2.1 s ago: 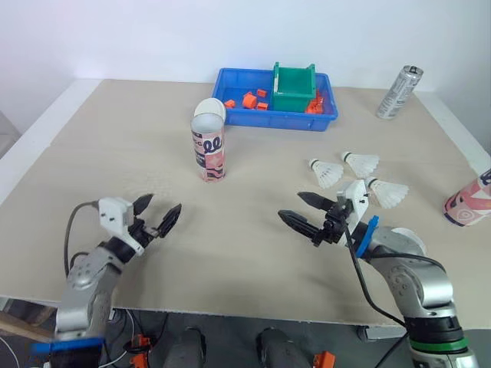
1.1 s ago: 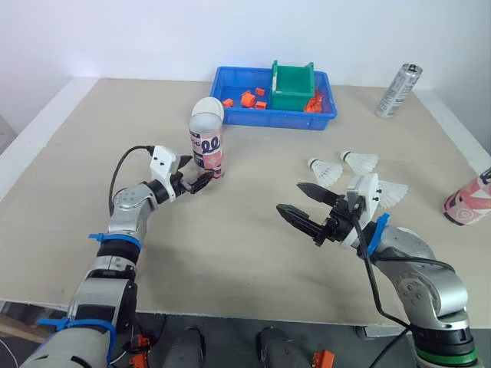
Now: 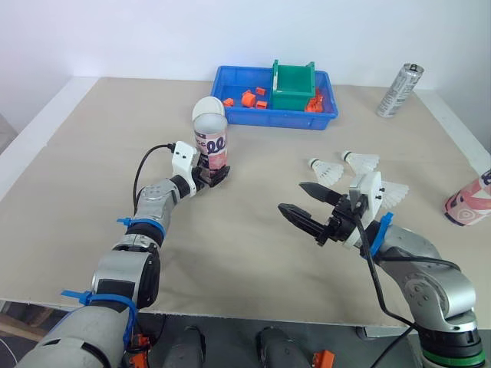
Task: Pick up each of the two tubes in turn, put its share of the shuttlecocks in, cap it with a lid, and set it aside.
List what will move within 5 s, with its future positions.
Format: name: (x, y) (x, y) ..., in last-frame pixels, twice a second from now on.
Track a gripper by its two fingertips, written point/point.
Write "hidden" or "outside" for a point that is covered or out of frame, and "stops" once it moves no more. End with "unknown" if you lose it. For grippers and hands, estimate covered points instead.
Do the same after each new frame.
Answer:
pink patterned tube: (212, 146) (205, 145) (191, 163) (175, 200) (171, 221) (164, 228) (164, 227) (166, 226) (168, 224) (175, 220) (182, 218)
white shuttlecock: (326, 172) (326, 172) (326, 172) (326, 172) (326, 172) (326, 172) (322, 169) (318, 166) (274, 162) (213, 192) (194, 205)
left gripper: (207, 153)/(230, 166) (200, 151)/(222, 163) (190, 169)/(202, 184) (179, 205)/(176, 226) (172, 224)/(164, 244) (166, 230)/(156, 251) (166, 228)/(155, 249) (168, 228)/(157, 249) (170, 227)/(160, 248) (178, 224)/(169, 245) (186, 223)/(177, 244)
right gripper: (298, 184)/(278, 205) (299, 183)/(278, 204) (303, 185)/(280, 204) (309, 190)/(286, 205) (320, 186)/(292, 198) (334, 175)/(302, 184) (327, 170)/(303, 177) (315, 169)/(307, 170) (278, 172)/(274, 175) (226, 197)/(226, 210) (236, 182)/(238, 214)

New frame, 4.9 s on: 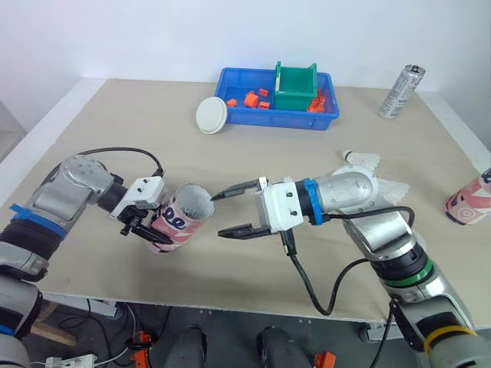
pink patterned tube: (180, 218) (193, 220) stops
white shuttlecock: (192, 205) (205, 207) (205, 207) (205, 207) (205, 207) (205, 207) (205, 207) hidden hidden hidden hidden
white shuttlecock: (389, 191) (389, 191) (384, 188) (384, 188) (386, 186) (365, 179) (260, 177) (221, 198) (206, 203) (205, 206) (206, 208)
translucent white lid: hidden (408, 244) (401, 238) (401, 238) (401, 238) (401, 238) (401, 238) hidden (401, 238) stops
left gripper: (183, 222)/(174, 244) (196, 225)/(187, 246) stops
right gripper: (210, 199)/(217, 234) (341, 113)/(320, 136) (417, 165)/(390, 174) (394, 188)/(368, 196) (388, 187)/(373, 191) (362, 184)/(357, 185) (269, 187)/(266, 193) (230, 205)/(229, 211) (260, 172)/(255, 198) (298, 163)/(286, 187) (334, 162)/(315, 177)

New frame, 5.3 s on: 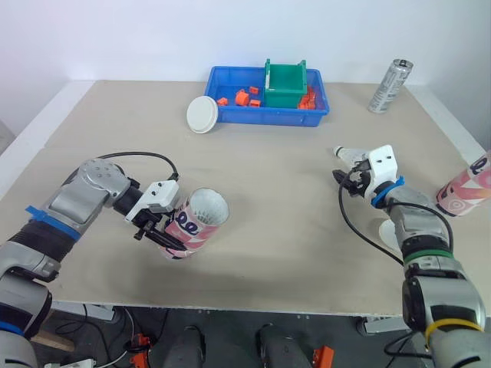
pink patterned tube: (194, 223) (194, 223) (194, 223) (196, 222) (202, 220) (207, 218) (212, 216) (217, 215) (222, 213) (233, 214) (251, 222)
white shuttlecock: (353, 158) (325, 157) (269, 169) (232, 192) (227, 194) (222, 196) (221, 196) (226, 195) (231, 193) (237, 194) (250, 204)
left gripper: (196, 228)/(187, 249) (196, 228)/(187, 249) (196, 228)/(187, 249) (199, 227)/(190, 249) (204, 226)/(195, 247) (209, 224)/(201, 246) (215, 222)/(208, 245) (221, 221)/(215, 243) (227, 219)/(222, 241) (238, 218)/(235, 241) (261, 223)/(262, 247)
right gripper: (356, 162)/(332, 171) (324, 165)/(320, 168) (279, 179)/(277, 183) (246, 199)/(245, 205) (236, 200)/(237, 205) (226, 200)/(228, 205) (220, 200)/(224, 204) (220, 196)/(224, 201) (230, 184)/(234, 189) (287, 151)/(290, 161) (358, 179)/(361, 205)

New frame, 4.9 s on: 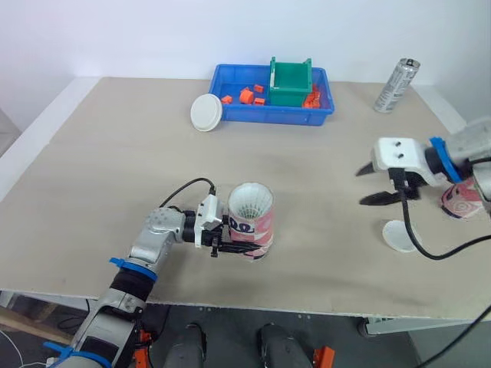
translucent white lid: (401, 236) (397, 235) (394, 234) (363, 223) (314, 205) (273, 192) (263, 200) (260, 206) (259, 207) (255, 206) (252, 205)
right gripper: (355, 176)/(359, 202) (368, 194)/(369, 213) (380, 212)/(379, 224) (354, 207)/(353, 215) (301, 186)/(302, 193) (257, 172)/(259, 177) (243, 184)/(247, 189) (240, 193)/(244, 197) (242, 188)/(246, 193) (243, 177)/(246, 183) (244, 175)/(247, 180)

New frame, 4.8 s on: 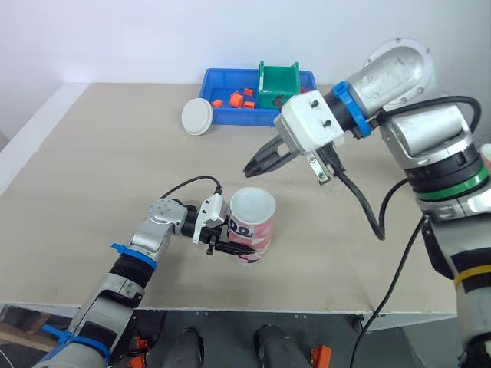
pink patterned tube: (251, 225) (251, 225) (251, 225) (251, 225) (255, 225) (256, 224) (253, 223) (252, 222) (254, 222) (319, 183) (389, 159)
translucent white lid: (252, 205) (252, 205) (252, 206) (252, 206) (257, 204) (258, 203) (255, 202) (253, 201) (256, 199) (329, 158) (408, 135)
left gripper: (259, 228)/(257, 251) (259, 228)/(257, 251) (259, 229)/(257, 252) (258, 225)/(257, 260) (243, 222)/(239, 262) (229, 218)/(223, 257) (220, 210)/(216, 251) (213, 203)/(210, 247) (213, 204)/(210, 248) (233, 182)/(234, 225) (262, 165)/(268, 204)
right gripper: (243, 171)/(246, 176) (246, 182)/(249, 186) (269, 166)/(273, 194) (294, 173)/(291, 215) (298, 195)/(289, 229) (288, 204)/(280, 238) (269, 216)/(264, 251) (253, 226)/(249, 259) (244, 225)/(237, 251) (305, 186)/(287, 204) (376, 160)/(350, 173)

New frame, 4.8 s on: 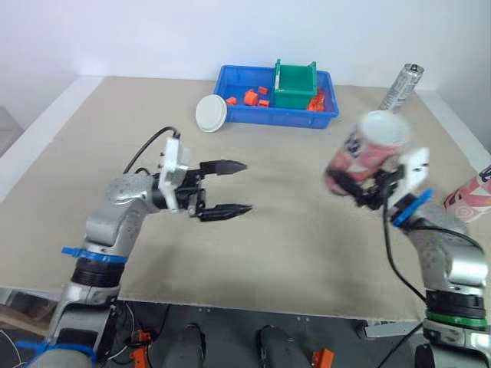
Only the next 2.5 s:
pink patterned tube: (367, 153) (422, 169) (432, 176) stops
translucent white lid: (384, 128) (444, 146) (458, 153) stops
left gripper: (248, 166)/(252, 207) (283, 164)/(292, 200) (292, 161)/(302, 197) (279, 164)/(289, 198) (230, 184)/(244, 209) (189, 206)/(208, 221)
right gripper: (352, 157)/(327, 171) (411, 165)/(385, 176) (420, 173)/(394, 184) (419, 197)/(386, 206) (367, 212)/(343, 220) (307, 209)/(288, 222)

